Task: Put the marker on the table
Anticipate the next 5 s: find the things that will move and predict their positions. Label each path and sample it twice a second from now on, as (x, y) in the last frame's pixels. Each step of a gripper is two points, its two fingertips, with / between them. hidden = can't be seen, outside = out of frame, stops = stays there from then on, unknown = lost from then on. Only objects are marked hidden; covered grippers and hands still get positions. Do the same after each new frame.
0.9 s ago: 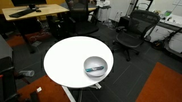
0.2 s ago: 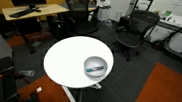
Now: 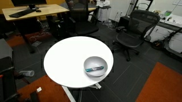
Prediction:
gripper: (1, 37)/outside (29, 32)/(25, 20) (62, 38)/(57, 29) (81, 51)/(76, 41) (91, 59)/(85, 49) (93, 64)/(89, 55) (94, 68)/(90, 58) (95, 69)/(91, 60) (97, 71)/(93, 62) (98, 72)/(95, 63) (98, 72)/(97, 67)

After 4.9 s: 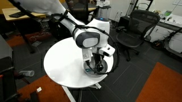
teal marker: (95, 69) (96, 65) (97, 60) (96, 55) (87, 50) (73, 54) (64, 60) (64, 62) (64, 64) (64, 66) (66, 67)
gripper: (98, 72)/(97, 66) (98, 70)/(98, 68) (101, 65)/(100, 64) (102, 55)/(101, 53) (92, 49)/(91, 48) (77, 54)/(77, 52) (69, 61)/(69, 59) (68, 64)/(67, 62) (67, 66)/(66, 64) (69, 66)/(68, 64) (70, 67)/(69, 63)

